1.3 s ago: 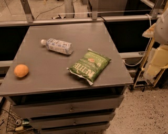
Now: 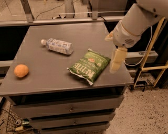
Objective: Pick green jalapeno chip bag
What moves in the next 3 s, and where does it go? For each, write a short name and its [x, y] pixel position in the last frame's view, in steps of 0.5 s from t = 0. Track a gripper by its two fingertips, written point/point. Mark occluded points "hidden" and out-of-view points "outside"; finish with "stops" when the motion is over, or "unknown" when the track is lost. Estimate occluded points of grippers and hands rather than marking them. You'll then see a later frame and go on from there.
green jalapeno chip bag: [90, 66] [90, 66] [90, 66] [90, 65] [91, 64] [102, 55] [107, 47]
robot gripper with yellow fingers: [106, 39]/[112, 72] [104, 41]/[110, 73] [102, 46]/[108, 72] [101, 53]/[105, 70] [100, 60]/[102, 69] [109, 49]/[112, 55] [115, 42]/[118, 48]

